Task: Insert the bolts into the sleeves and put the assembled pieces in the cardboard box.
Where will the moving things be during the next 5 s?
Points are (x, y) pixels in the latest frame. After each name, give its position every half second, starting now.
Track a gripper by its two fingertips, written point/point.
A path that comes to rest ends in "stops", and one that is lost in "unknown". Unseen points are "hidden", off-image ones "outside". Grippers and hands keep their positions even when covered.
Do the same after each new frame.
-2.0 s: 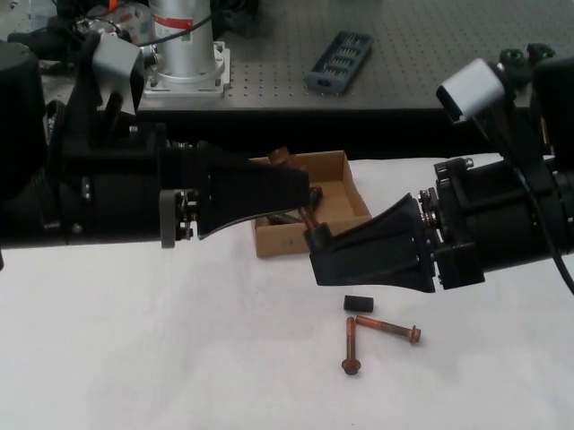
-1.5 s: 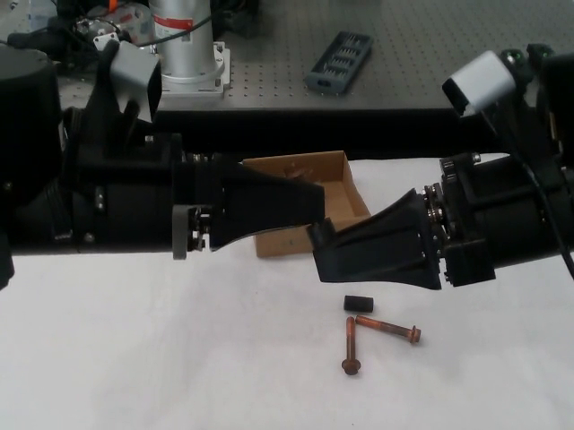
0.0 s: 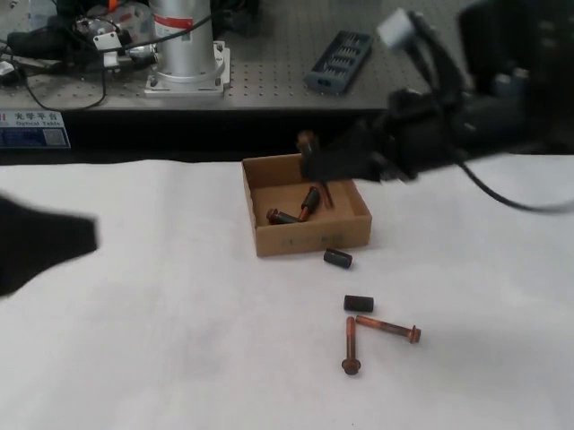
copper bolt: (317, 170) (307, 161) (303, 185) (266, 211) stops
black sleeve: (312, 157) (304, 150) (300, 177) (261, 203) stops
copper bolt with black sleeve: (309, 205) (309, 205) (312, 207) (328, 210) stops
left gripper: (96, 236)/(91, 233) (39, 277)/(34, 273) (25, 273)/(20, 269) (27, 277)/(23, 273) (42, 287)/(38, 283) stops
right gripper: (303, 170)/(308, 161) (296, 158)/(301, 150) (303, 182)/(311, 179) (320, 201)/(337, 209) (368, 200)/(392, 199) (393, 230)/(403, 220) (418, 260)/(414, 241) (433, 289)/(418, 263) (408, 313)/(398, 288) (383, 337)/(378, 312) (389, 337)/(384, 313)

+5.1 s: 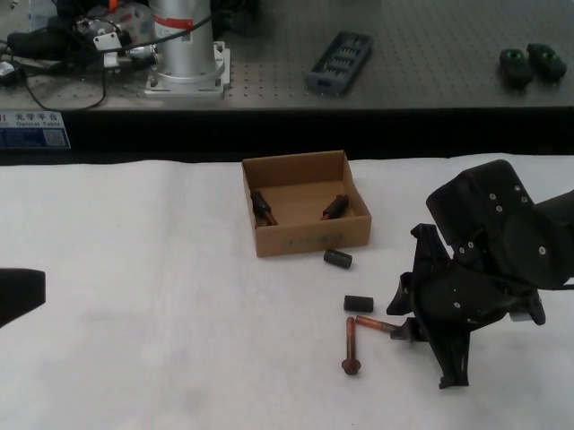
copper bolt: (389, 328) (389, 328) (388, 325) (388, 323) (387, 319) (390, 312) (404, 283) (414, 284) (446, 342) (442, 362) (427, 358)
black sleeve: (359, 304) (359, 304) (358, 303) (358, 303) (357, 298) (356, 292) stops
left gripper: (45, 288)/(41, 285) (45, 288)/(41, 285) (45, 288)/(41, 284) (45, 288)/(41, 284) (45, 291)/(41, 288) (45, 291)/(41, 288) (51, 294)/(48, 290) (79, 306)/(76, 301) (88, 298)/(85, 293) (90, 281)/(87, 275) (90, 278)/(88, 273)
right gripper: (391, 336)/(387, 312) (394, 347)/(389, 323) (394, 342)/(390, 319) (394, 338)/(391, 314) (393, 333)/(391, 313) (398, 326)/(394, 306) (419, 293)/(408, 274) (432, 281)/(417, 260) (443, 326)/(439, 298) (436, 347)/(437, 332) (420, 345)/(431, 335)

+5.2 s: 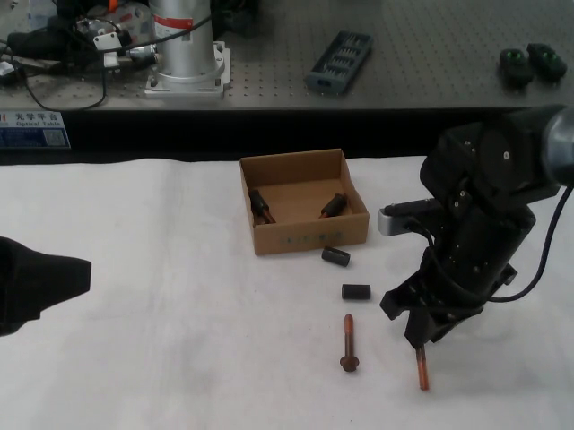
copper bolt: (421, 357) (419, 357) (417, 358) (415, 358) (414, 358) (414, 356) (415, 357) (458, 345) (528, 350) (569, 348) (570, 348)
left gripper: (91, 278)/(88, 272) (91, 278)/(88, 272) (91, 272)/(88, 266) (91, 268)/(88, 262) (91, 268)/(88, 262) (91, 268)/(88, 262) (91, 268)/(88, 262) (145, 275)/(129, 258) (266, 292)/(234, 254) (345, 288)/(324, 248) (369, 298)/(353, 258)
right gripper: (413, 344)/(429, 336) (411, 344)/(428, 337) (415, 356)/(440, 349) (408, 360)/(437, 353) (397, 356)/(427, 348) (396, 354)/(426, 346) (406, 357)/(418, 355) (446, 345)/(460, 340) (514, 364)/(526, 348) (557, 389)/(562, 358) (562, 392)/(565, 361)

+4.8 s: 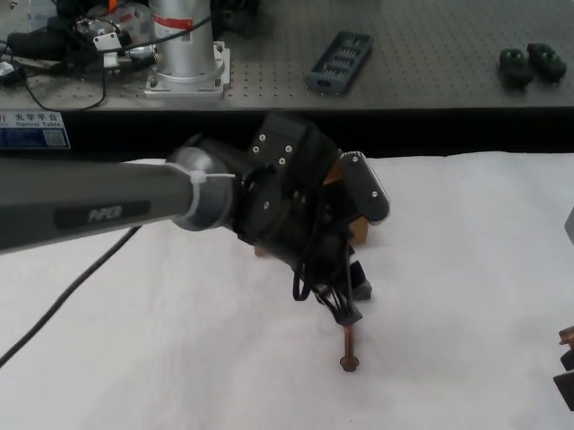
copper bolt: (570, 348) (570, 348) (570, 348) (570, 348) (560, 339) (490, 294) (393, 218) (388, 194) (389, 187) (391, 175) (392, 175)
black sleeve: (356, 292) (356, 292) (358, 295) (362, 301) (350, 270) (349, 264) (363, 274) (367, 253) (367, 241) (362, 224) (363, 220)
left gripper: (369, 291)/(352, 252) (369, 308)/(355, 268) (369, 312)/(357, 281) (369, 310)/(361, 291) (357, 276)/(349, 262) (359, 269)/(345, 254) (371, 286)/(358, 269) (376, 265)/(362, 248) (378, 253)/(362, 238) (375, 236)/(359, 221) (377, 232)/(360, 217)
right gripper: (562, 392)/(565, 361) (562, 392)/(565, 361) (562, 392)/(565, 361) (562, 392)/(565, 361) (551, 376)/(555, 348) (474, 283)/(475, 273) (391, 203)/(378, 200) (389, 177)/(375, 174) (392, 170)/(377, 167) (399, 159)/(384, 156) (401, 159)/(387, 155)

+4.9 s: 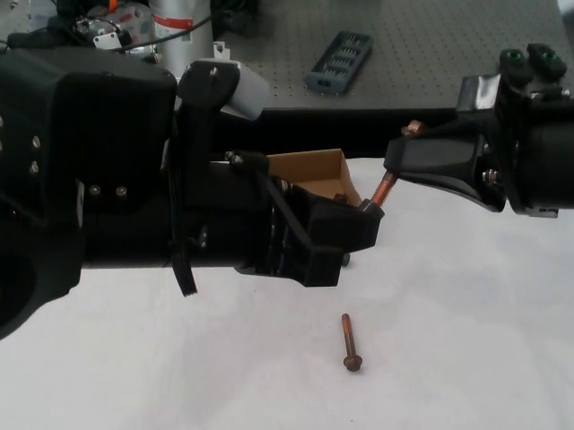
copper bolt: (392, 175) (391, 175) (367, 168) (343, 161) (316, 150) (292, 136) (295, 168) (302, 206) (304, 213) stops
black sleeve: (363, 221) (364, 217) (356, 183) (348, 150) (329, 128) (304, 118) (301, 159) (306, 203) (308, 211) stops
left gripper: (377, 233)/(360, 218) (378, 228)/(361, 213) (370, 195)/(352, 180) (361, 162)/(344, 148) (339, 141)/(323, 127) (312, 130)/(298, 118) (308, 165)/(295, 158) (310, 191)/(287, 187) (293, 183)/(268, 181) (248, 164)/(229, 158) (176, 257)/(158, 251)
right gripper: (401, 159)/(387, 155) (401, 159)/(387, 155) (394, 179)/(375, 163) (387, 200)/(363, 171) (425, 225)/(400, 202) (508, 272)/(497, 265) (545, 294)/(541, 289) (549, 296)/(545, 290) stops

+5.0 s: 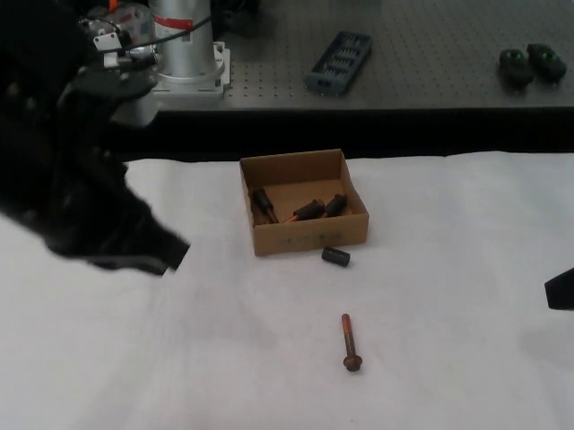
left gripper: (176, 257)/(158, 251) (127, 307)/(102, 294) (129, 300)/(104, 286) (131, 293)/(106, 278) (132, 291)/(106, 277) (132, 291)/(106, 277) (132, 291)/(106, 277) (132, 293)/(108, 276) (137, 276)/(116, 258) (145, 252)/(126, 237) (145, 252)/(126, 236)
right gripper: (549, 297)/(545, 292) (549, 297)/(545, 292) (460, 314)/(470, 312) (372, 330)/(395, 331) (349, 340)/(373, 341) (342, 349)/(365, 348) (341, 355)/(359, 352) (359, 353)/(366, 341) (363, 343)/(358, 327) (363, 338)/(349, 328) (362, 340)/(345, 337)

